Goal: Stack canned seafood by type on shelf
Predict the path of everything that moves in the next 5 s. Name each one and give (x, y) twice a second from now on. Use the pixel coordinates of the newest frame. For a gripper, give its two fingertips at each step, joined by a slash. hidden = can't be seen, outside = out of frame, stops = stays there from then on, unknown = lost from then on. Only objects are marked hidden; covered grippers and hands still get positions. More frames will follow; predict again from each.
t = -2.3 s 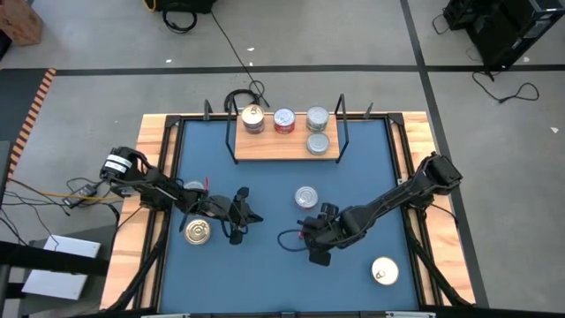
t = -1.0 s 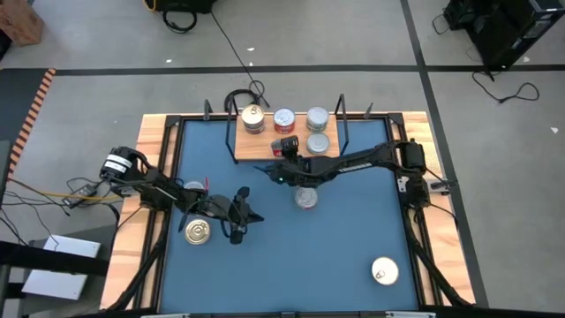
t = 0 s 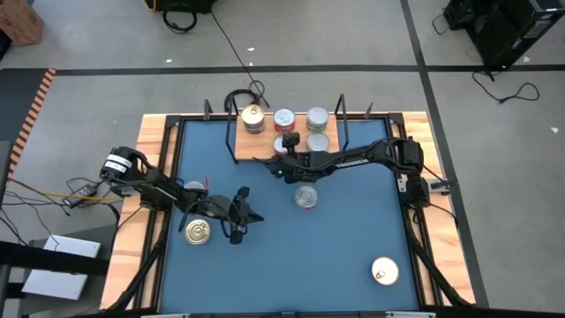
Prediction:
can with gold lid: (198, 231) (198, 231) (198, 231) (198, 231) (198, 231) hidden (198, 231) (198, 231) hidden (205, 224) (218, 224)
robot's left gripper: (263, 220)/(263, 220) (263, 220)/(263, 220) (263, 221)/(263, 222) (256, 233)/(255, 233) (244, 237)/(244, 237) (217, 249)/(217, 249) (198, 242)/(198, 247) (202, 240)/(203, 245) (204, 238)/(205, 244) (208, 238)/(208, 239) (218, 235)/(218, 235)
robot's right gripper: (285, 158)/(284, 141) (280, 159)/(280, 143) (280, 158)/(281, 147) (286, 168)/(286, 168) (289, 154)/(289, 154) (284, 168)/(284, 167) (288, 185)/(288, 185) stops

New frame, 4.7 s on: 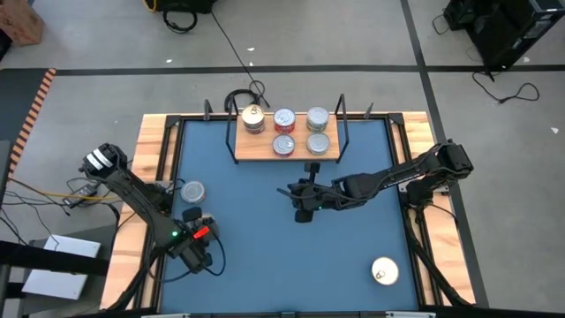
can with gold lid: (205, 224) (228, 224) hidden hidden hidden hidden (248, 227) (248, 241) (249, 245) (252, 245) hidden
robot's left gripper: (209, 237)/(209, 237) (227, 234)/(227, 234) (245, 237)/(245, 237) (242, 233)/(242, 239) (240, 228)/(239, 233) (242, 233)/(242, 233) (245, 238)/(245, 238) (249, 242)/(249, 242) (251, 240)/(251, 242) (252, 236)/(252, 249) (252, 235)/(252, 252)
robot's right gripper: (288, 186)/(288, 186) (294, 191)/(294, 190) (306, 195)/(306, 194) (306, 196)/(307, 196) (306, 196)/(306, 196) (306, 196)/(306, 196) (302, 206)/(302, 205) (296, 220)/(296, 220) (292, 226)/(292, 226) stops

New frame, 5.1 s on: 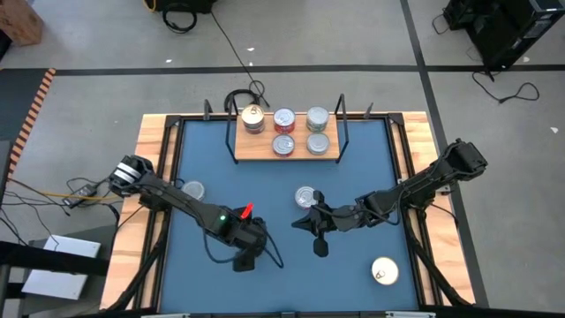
can with gold lid: hidden hidden hidden (256, 175) (255, 149) (255, 142) stops
robot's left gripper: (252, 234)/(253, 251) (253, 230)/(253, 244) (251, 221)/(251, 234) (252, 169)/(254, 180) (253, 145)/(255, 156) (254, 139)/(257, 149) (256, 139)/(258, 149) (255, 139)/(258, 153) (255, 148)/(257, 163) (250, 183)/(250, 189) (246, 214)/(246, 215)
robot's right gripper: (292, 226)/(292, 225) (293, 225)/(293, 225) (293, 225)/(293, 225) (293, 225)/(293, 225) (293, 226)/(293, 226) (295, 228)/(295, 228) (295, 229)/(295, 228) (295, 229)/(295, 228) (296, 229)/(296, 228) (298, 231)/(298, 229) (304, 234)/(304, 233)

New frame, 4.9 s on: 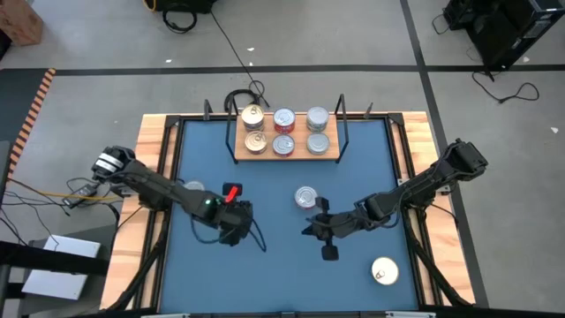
red can with silver lid: (306, 198) (306, 198) (306, 198) (306, 196) (305, 195) (298, 212) (290, 233) hidden (301, 226) stops
robot's left gripper: (243, 210)/(243, 211) (257, 224)/(256, 224) stops
robot's right gripper: (302, 234)/(302, 233) (311, 224)/(311, 221) (304, 214)/(305, 206) (306, 209)/(306, 203) (306, 204)/(306, 204) (300, 216)/(300, 216) (292, 235)/(292, 235) (294, 234)/(294, 234) (305, 237)/(304, 232) stops

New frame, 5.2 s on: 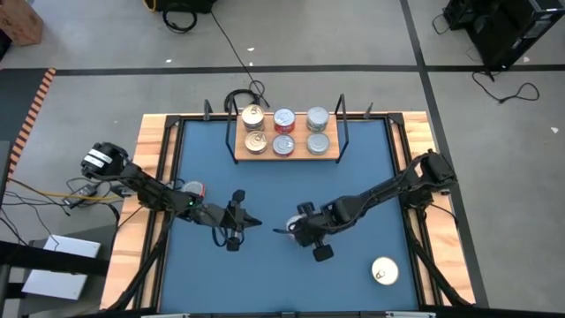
red can with silver lid: (297, 227) (286, 238) (288, 231) (298, 216) (298, 215) (295, 218) (288, 235) (285, 241) (285, 236) (288, 245) (290, 248)
robot's right gripper: (303, 238)/(303, 238) (288, 243)/(288, 243) (289, 234)/(289, 234) (293, 232)/(293, 231) (306, 229)/(304, 224) (302, 226)/(302, 226) (293, 241)/(293, 241) (287, 246)/(287, 246) (287, 237)/(287, 237) (287, 244)/(287, 244) (289, 248)/(289, 248)

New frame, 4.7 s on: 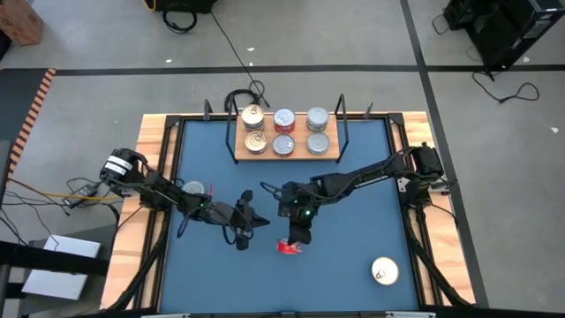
red can with silver lid: (290, 246) (290, 249) (287, 245) (285, 241) (286, 241) (287, 241) (288, 240) (288, 234) (281, 178) (281, 146) (282, 141)
robot's right gripper: (288, 245)/(288, 245) (289, 249)/(289, 249) (289, 244)/(289, 243) (283, 239)/(283, 231) (288, 243)/(286, 224) (288, 247)/(287, 228) (290, 247)/(289, 230) (291, 241)/(290, 233) (284, 184)/(284, 176) (281, 150)/(280, 143) (284, 148)/(282, 139)

